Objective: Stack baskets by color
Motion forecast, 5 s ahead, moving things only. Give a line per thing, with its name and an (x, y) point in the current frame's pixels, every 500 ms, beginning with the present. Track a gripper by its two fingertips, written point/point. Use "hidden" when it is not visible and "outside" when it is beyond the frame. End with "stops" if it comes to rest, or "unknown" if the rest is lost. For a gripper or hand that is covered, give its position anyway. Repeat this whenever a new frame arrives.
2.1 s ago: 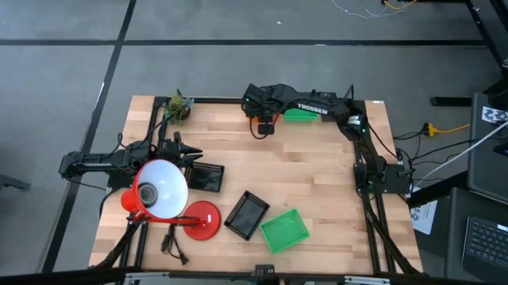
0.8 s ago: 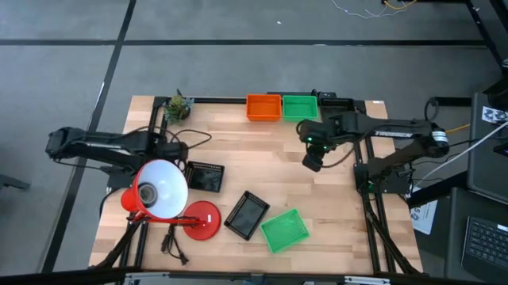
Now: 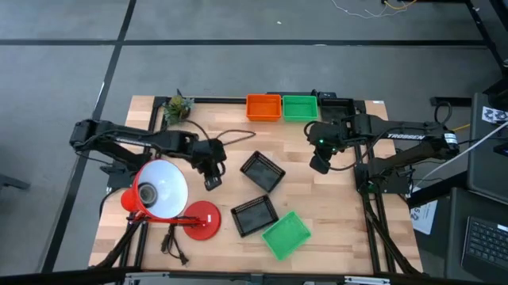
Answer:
black plastic basket: (263, 172) (269, 172) (298, 172) (298, 172) (298, 172) (298, 172) (298, 172) (298, 172) (298, 172) (303, 170) (315, 166)
black plastic basket: (254, 215) (254, 215) (254, 215) (254, 215) (251, 207) (249, 162) stops
robot's left gripper: (220, 174)/(221, 175) (246, 172)/(247, 174) (259, 177)/(259, 179) (253, 209)/(253, 211) (255, 200)/(255, 202) (262, 157)/(262, 157) (223, 151)/(223, 151) (206, 146)/(206, 147) (199, 145)/(199, 146) stops
robot's right gripper: (315, 153)/(316, 149) (314, 153)/(315, 149) (317, 154)/(319, 150) (327, 144)/(330, 139) (327, 144)/(330, 139) (327, 143)/(330, 139) (299, 150)/(302, 146) (282, 161)/(285, 159) (282, 172)/(286, 170) (285, 173)/(288, 171) (300, 180)/(303, 178)

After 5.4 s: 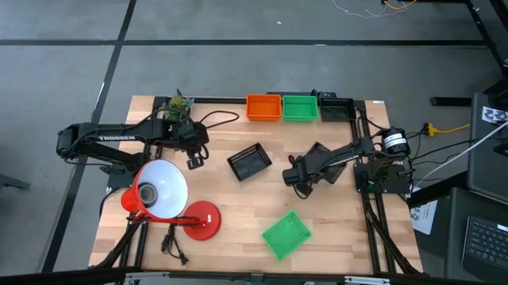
black plastic basket: (325, 163) (335, 131) (341, 109) (341, 103) (339, 104) (338, 108) stops
black plastic basket: (249, 162) (249, 162) (249, 162) (249, 162) (249, 162) (249, 162) (249, 162) (249, 162) (266, 158) (292, 158) (297, 158)
robot's left gripper: (201, 144)/(201, 145) (204, 144)/(204, 144) (206, 139)/(206, 139) (208, 143)/(208, 143) (214, 144)/(215, 145) (214, 144)/(215, 145) (214, 144)/(215, 145) (216, 148)/(216, 149) (236, 162)/(236, 162) (242, 162)/(242, 162) (220, 152)/(220, 152)
robot's right gripper: (316, 173)/(317, 173) (335, 138)/(335, 137) (337, 119)/(337, 119) (341, 115)/(341, 115) (339, 115)/(339, 110) (340, 114)/(340, 109) (342, 122)/(342, 116) (329, 158)/(332, 153) (335, 164)/(337, 159) (319, 155)/(321, 150) (298, 165)/(298, 158)

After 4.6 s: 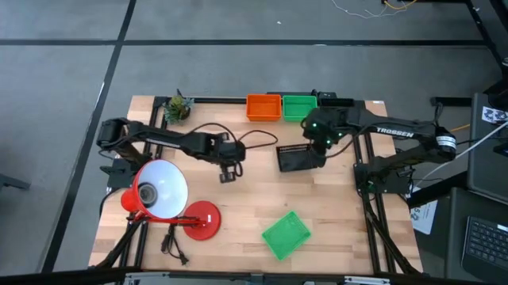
black plastic basket: (297, 158) (297, 158) (297, 158) (305, 147) (326, 120) (341, 102) (338, 105) stops
robot's left gripper: (234, 159)/(234, 159) (217, 150)/(217, 150) (210, 151)/(210, 151) (210, 151)/(210, 151) (213, 150)/(213, 151) stops
robot's right gripper: (310, 154)/(312, 149) (298, 166)/(298, 160) (297, 173)/(297, 167) (302, 165)/(302, 164) (339, 128)/(339, 128) (342, 116)/(342, 116) (343, 118)/(343, 114) (343, 114)/(343, 109) (345, 124)/(345, 119) (318, 174)/(319, 171) (290, 203)/(289, 198)

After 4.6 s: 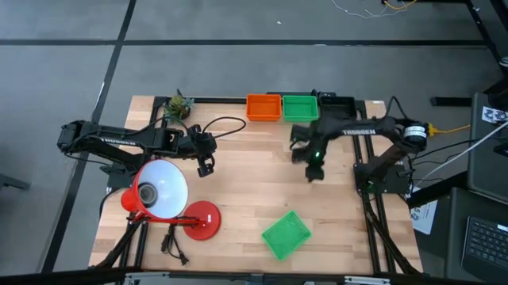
green plastic basket: (286, 235) (286, 235) (286, 235) (287, 222) (289, 189) (291, 156) (296, 112) (302, 100) (301, 101) stops
robot's right gripper: (310, 181)/(311, 178) (286, 207)/(284, 202) (283, 222)/(281, 217) (285, 223)/(283, 218) (289, 203)/(289, 203) (294, 145)/(294, 145) (303, 105)/(303, 105) (310, 90)/(310, 90) (309, 92)/(309, 91) (312, 94)/(313, 88) (299, 110)/(300, 106)

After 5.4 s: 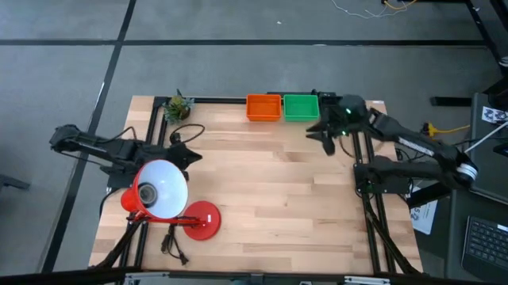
robot's right gripper: (305, 135)/(305, 130) (321, 143)/(321, 137) (326, 149)/(326, 143) (319, 148)/(320, 142) (316, 155)/(317, 150) (316, 160)/(316, 154) stops

